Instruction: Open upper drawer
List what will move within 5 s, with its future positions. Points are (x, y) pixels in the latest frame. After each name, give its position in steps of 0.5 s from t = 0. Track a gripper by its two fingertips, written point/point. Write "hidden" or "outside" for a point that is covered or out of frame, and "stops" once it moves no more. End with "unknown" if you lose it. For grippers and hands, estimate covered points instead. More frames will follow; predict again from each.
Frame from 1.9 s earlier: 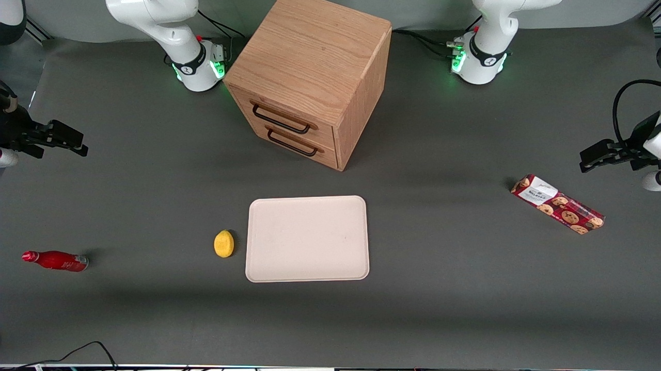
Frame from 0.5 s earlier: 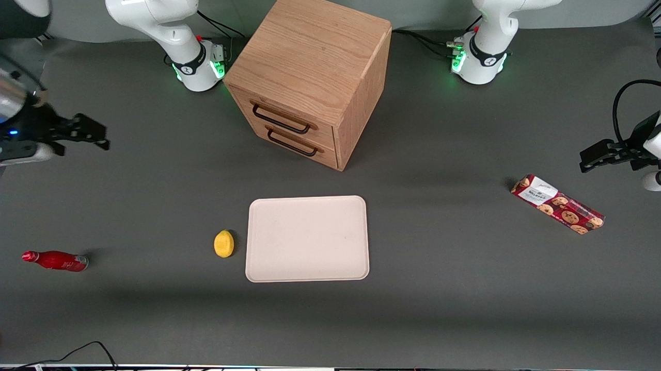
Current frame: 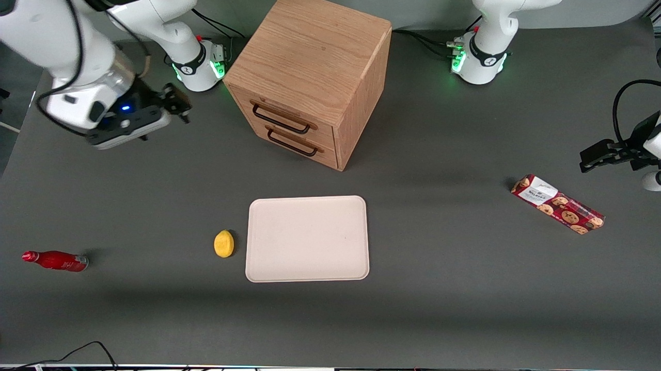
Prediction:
gripper: (147, 137)/(186, 121) (194, 127)/(228, 106) (232, 130)/(263, 108) (248, 141)/(272, 114) (255, 147)/(277, 122) (264, 149)/(283, 123) stops

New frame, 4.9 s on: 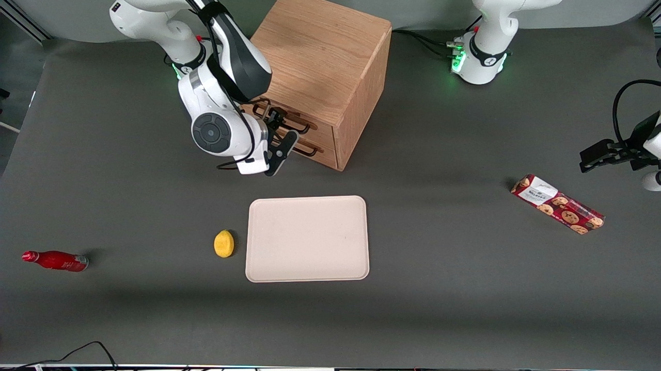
wooden upper drawer with black handle: (308, 77) (308, 77) (306, 81) (300, 91) (295, 100) (291, 107) (285, 116) (280, 125) (276, 132) (273, 138) (269, 145)
gripper: (266, 147)/(282, 122) (270, 148)/(286, 123) (268, 151)/(284, 126) (261, 160)/(278, 134) (256, 170)/(273, 145) (254, 181)/(270, 155) (248, 191)/(264, 165) (241, 200)/(257, 174) (237, 208)/(253, 182) (233, 216)/(249, 190) (229, 223)/(245, 197)

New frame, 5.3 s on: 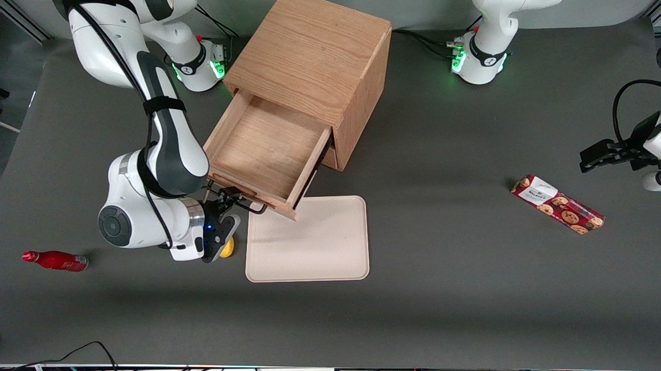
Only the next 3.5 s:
gripper: (226, 226)/(243, 200) (223, 231)/(239, 205) (222, 233)/(238, 207) (220, 231)/(236, 202) (185, 210)/(206, 178) (113, 163)/(151, 144) (63, 158)/(103, 148) (54, 159)/(95, 150)

